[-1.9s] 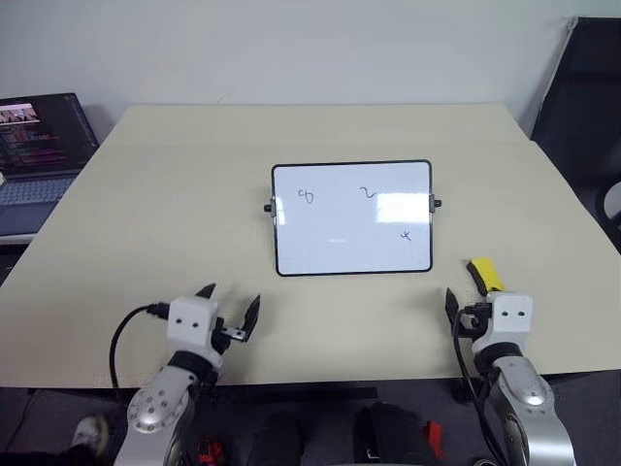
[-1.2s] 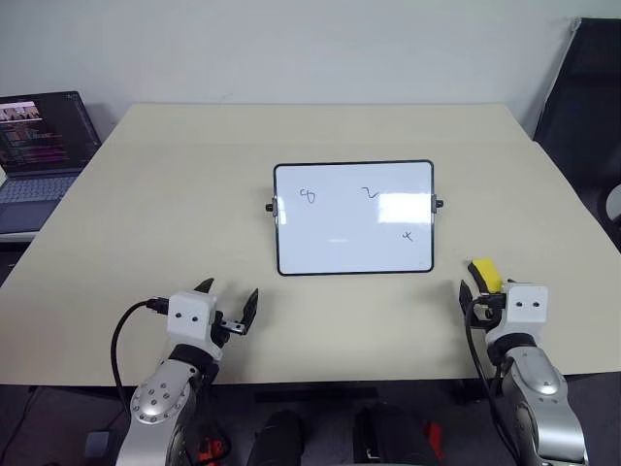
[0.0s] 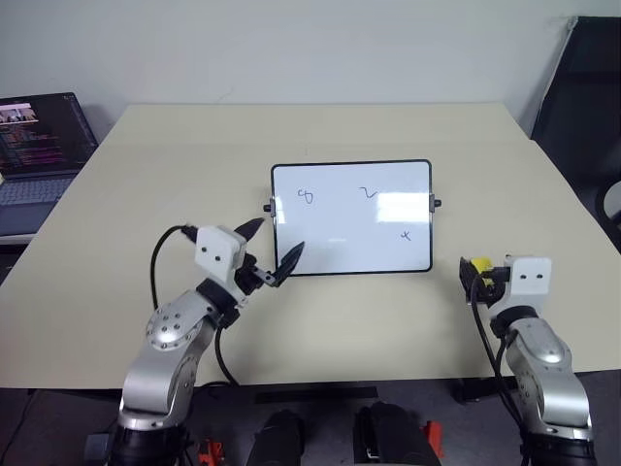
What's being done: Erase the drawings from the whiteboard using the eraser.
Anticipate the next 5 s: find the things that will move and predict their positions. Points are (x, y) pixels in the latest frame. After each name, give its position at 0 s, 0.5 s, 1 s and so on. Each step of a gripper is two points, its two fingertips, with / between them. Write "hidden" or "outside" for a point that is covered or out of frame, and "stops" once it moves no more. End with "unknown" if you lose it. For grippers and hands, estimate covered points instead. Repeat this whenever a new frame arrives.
yellow and black eraser: (485, 277) (485, 277) (485, 277) (485, 277) (485, 277) (485, 277) (484, 275) (480, 255) (460, 236) (431, 232) (405, 231)
left gripper: (265, 217)/(305, 241) (340, 230)/(362, 269) (347, 237)/(367, 277) (345, 259)/(361, 301) (342, 266)/(357, 310) (341, 264)/(356, 308) (342, 263)/(358, 305) (326, 240)/(350, 275) (313, 226)/(342, 256) (314, 227)/(343, 258) (318, 231)/(347, 263)
right gripper: (461, 256)/(507, 255) (464, 251)/(508, 252) (466, 272)/(510, 272) (460, 268)/(502, 266) (457, 265)/(498, 263) (461, 265)/(494, 263) (464, 264)/(489, 262) (460, 243)/(485, 241) (440, 225)/(465, 223) (412, 223)/(435, 218) (387, 223)/(408, 217)

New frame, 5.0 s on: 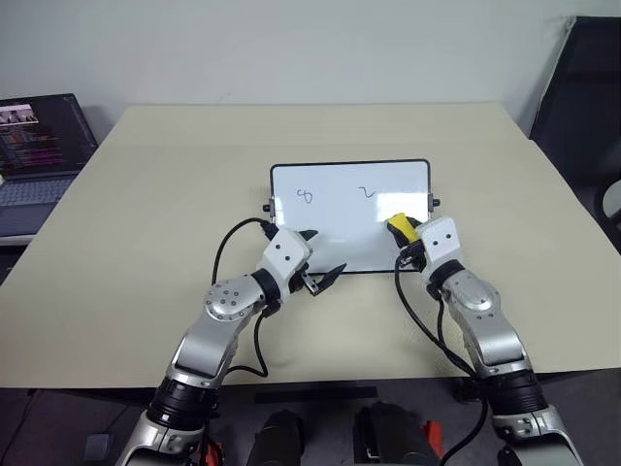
yellow and black eraser: (405, 231) (415, 246) (425, 250) (416, 241) (422, 252) (428, 253) (422, 242) (392, 210) (369, 199) (378, 191) (389, 210)
left gripper: (318, 231)/(347, 263) (318, 233)/(347, 264) (320, 234)/(348, 266) (319, 236)/(348, 268) (318, 237)/(347, 269) (317, 234)/(346, 266) (316, 228)/(346, 259) (302, 218)/(335, 246) stops
right gripper: (387, 223)/(408, 217) (397, 240)/(417, 233) (408, 244)/(428, 237) (398, 236)/(419, 228) (405, 245)/(425, 238) (411, 246)/(431, 239) (404, 235)/(427, 228) (373, 204)/(395, 195) (352, 195)/(372, 186) (361, 188)/(380, 179) (373, 207)/(391, 197)

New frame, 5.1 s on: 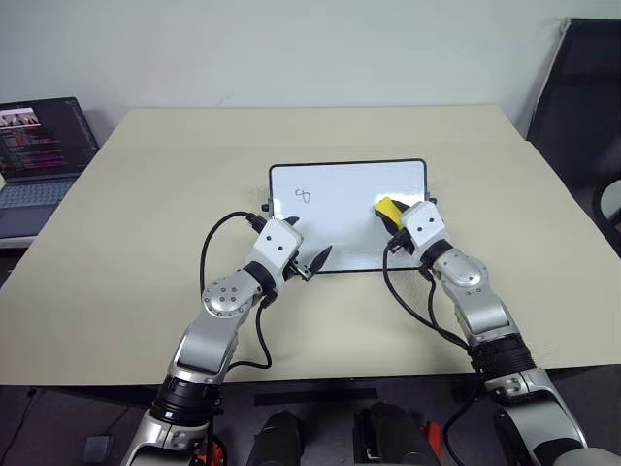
yellow and black eraser: (391, 213) (376, 194) (389, 213) (392, 221) (396, 228) (366, 212) (332, 197) (309, 187) (309, 192) (341, 205) (323, 195)
left gripper: (300, 217)/(333, 246) (297, 217)/(329, 245) (296, 217)/(329, 245) (297, 217)/(330, 244) (297, 218)/(329, 246) (284, 219)/(318, 244) (271, 221)/(307, 244) (263, 222)/(300, 244) (263, 222)/(300, 244) (268, 217)/(304, 241) (271, 219)/(307, 242)
right gripper: (375, 210)/(393, 200) (359, 190)/(377, 181) (373, 209)/(391, 199) (375, 215)/(396, 206) (377, 222)/(399, 214) (349, 207)/(368, 197) (315, 194)/(333, 182) (293, 186)/(310, 174) (293, 192)/(310, 180) (325, 204)/(341, 191) (307, 194)/(323, 182)

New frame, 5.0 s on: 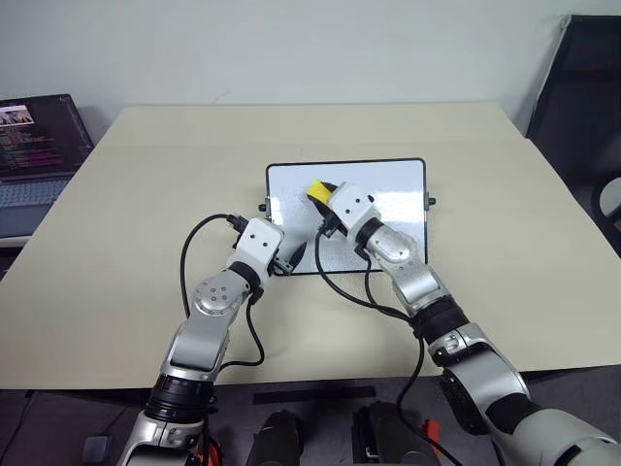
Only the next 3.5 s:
yellow and black eraser: (323, 195) (322, 199) (335, 208) (360, 220) (418, 227) (497, 245) (495, 266) (493, 264)
left gripper: (271, 219)/(307, 242) (267, 221)/(304, 243) (266, 221)/(302, 242) (275, 218)/(311, 242) (313, 228)/(345, 257) (368, 254)/(385, 297) (373, 264)/(384, 309) (368, 263)/(380, 308)
right gripper: (307, 194)/(323, 182) (308, 199)/(323, 186) (321, 208)/(335, 194) (343, 217)/(360, 205) (400, 220)/(421, 212) (480, 237)/(504, 233) (477, 258)/(504, 255) (472, 253)/(504, 251)

